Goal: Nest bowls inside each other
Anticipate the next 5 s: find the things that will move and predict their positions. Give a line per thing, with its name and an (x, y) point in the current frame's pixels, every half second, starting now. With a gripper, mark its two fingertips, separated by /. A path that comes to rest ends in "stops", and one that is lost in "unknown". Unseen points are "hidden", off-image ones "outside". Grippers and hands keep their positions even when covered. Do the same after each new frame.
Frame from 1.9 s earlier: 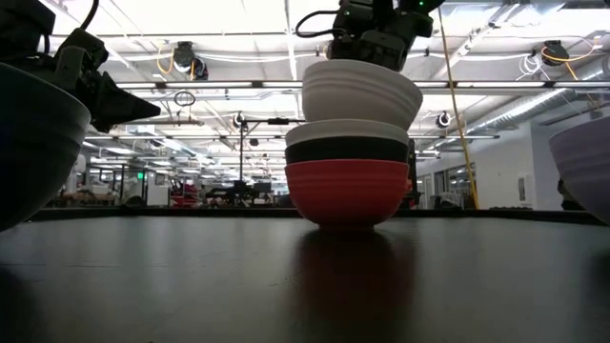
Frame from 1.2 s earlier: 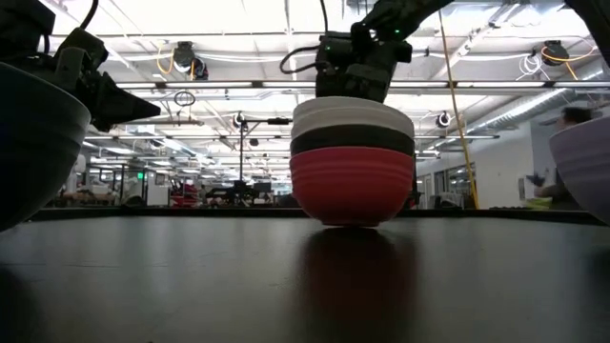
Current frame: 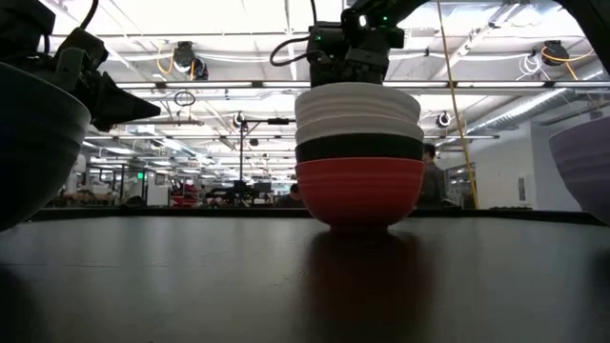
white bowl: (357, 121) (358, 134) (359, 147) stops
left gripper: (160, 109)/(159, 113) (160, 109)/(159, 113) (160, 109)/(159, 113) (160, 109)/(159, 113) (160, 109)/(159, 113) (160, 109)/(159, 113) (160, 109)/(159, 113) (161, 112)/(159, 116) (137, 117)/(142, 122) (78, 118)/(98, 123) (37, 119)/(67, 124)
right gripper: (343, 126)/(351, 127) (343, 125)/(352, 126) (343, 124)/(353, 125) (330, 95)/(339, 96) (363, 74)/(370, 75) (428, 58)/(432, 60) (442, 72)/(444, 77) (448, 80)/(449, 85) (448, 87)/(449, 92) stops

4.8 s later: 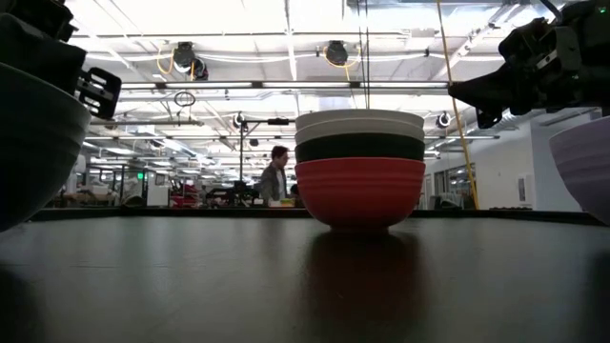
dark gray bowl: (21, 149) (21, 149) (21, 149) (21, 149) (21, 149) (21, 149) (21, 149) (21, 149) (13, 126) (12, 97) (30, 58)
left gripper: (43, 119)/(71, 124) (29, 119)/(61, 124) (20, 119)/(57, 124) (4, 96)/(46, 101) outside outside (1, 105)/(28, 114) (4, 133)/(25, 138) (2, 116)/(16, 122) (6, 87)/(16, 94) (17, 58)/(27, 65)
right gripper: (448, 89)/(449, 93) (448, 89)/(449, 93) (448, 89)/(449, 94) (447, 93)/(448, 98) (446, 103)/(447, 108) (446, 106)/(447, 111) (446, 106)/(447, 111) (446, 106)/(447, 111) (447, 107)/(448, 112) (447, 109)/(448, 114) (449, 114)/(449, 119)

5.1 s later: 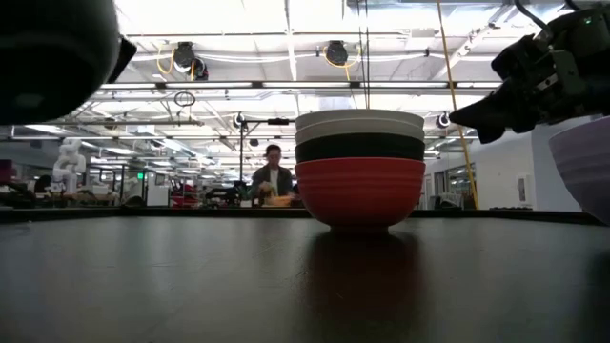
white bowl: (359, 147) (359, 147) (359, 147) (359, 147) (359, 147) (359, 147) (354, 140) (350, 134) (354, 133) (357, 132) (360, 132)
dark gray bowl: (33, 50) (40, 62) (78, 59) (164, 50) (250, 42) (336, 33) (335, 73) (336, 105) (343, 107) (351, 108) (358, 112)
left gripper: (19, 52)/(29, 59) (33, 62)/(43, 69) (62, 57)/(71, 64) (151, 51)/(159, 56) (240, 44)/(246, 48) (329, 38)/(334, 40) (328, 78)/(334, 79) (329, 110)/(335, 110) (337, 111)/(343, 111) (345, 113)/(351, 113) (351, 114)/(357, 114)

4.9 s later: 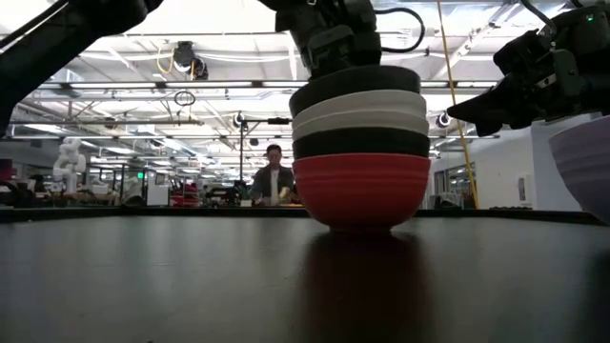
dark gray bowl: (356, 110) (362, 122) stops
left gripper: (352, 114)/(357, 114) (348, 110)/(357, 110) (344, 72)/(354, 70) (291, 46)/(297, 43) (254, 63)/(258, 62) (225, 89)/(226, 91) (199, 104)/(198, 109) (182, 76)/(181, 81) (166, 49)/(165, 52) (158, 40)/(157, 44) (149, 32)/(148, 36)

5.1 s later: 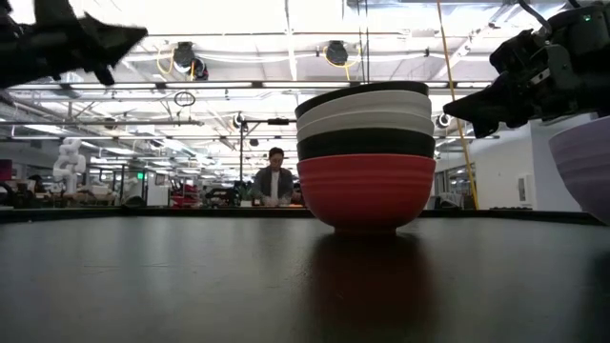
left gripper: (148, 30)/(147, 34) (152, 55)/(151, 59) (157, 80)/(156, 84) (160, 95)/(159, 100) stops
right gripper: (442, 106)/(443, 111) (442, 99)/(443, 104) (441, 93)/(442, 97) (441, 88)/(442, 93) (441, 86)/(442, 91) (440, 85)/(441, 89) (439, 83)/(440, 88) (437, 82)/(438, 87) (433, 89)/(434, 94) (428, 96)/(429, 101) (431, 89)/(427, 98)

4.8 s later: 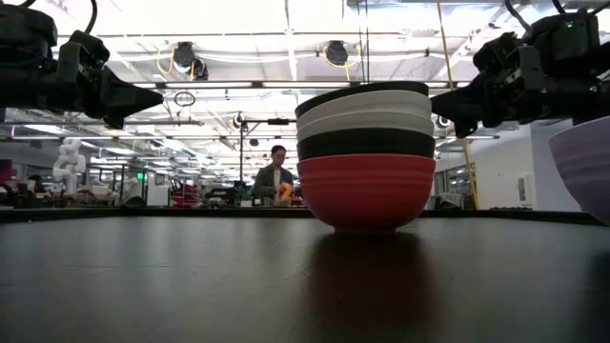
left gripper: (163, 96)/(162, 101) (163, 94)/(163, 99) (164, 92)/(163, 97) (164, 91)/(164, 96) (165, 87)/(164, 92) (163, 80)/(162, 85) stops
right gripper: (425, 100)/(426, 105) (440, 71)/(429, 87) (451, 58)/(434, 77) (505, 93)/(485, 91) (573, 115)/(548, 107) (605, 140)/(584, 136) (608, 147)/(591, 145) (593, 142)/(574, 136) (590, 146)/(570, 140) (594, 156)/(576, 151) (599, 164)/(583, 160)

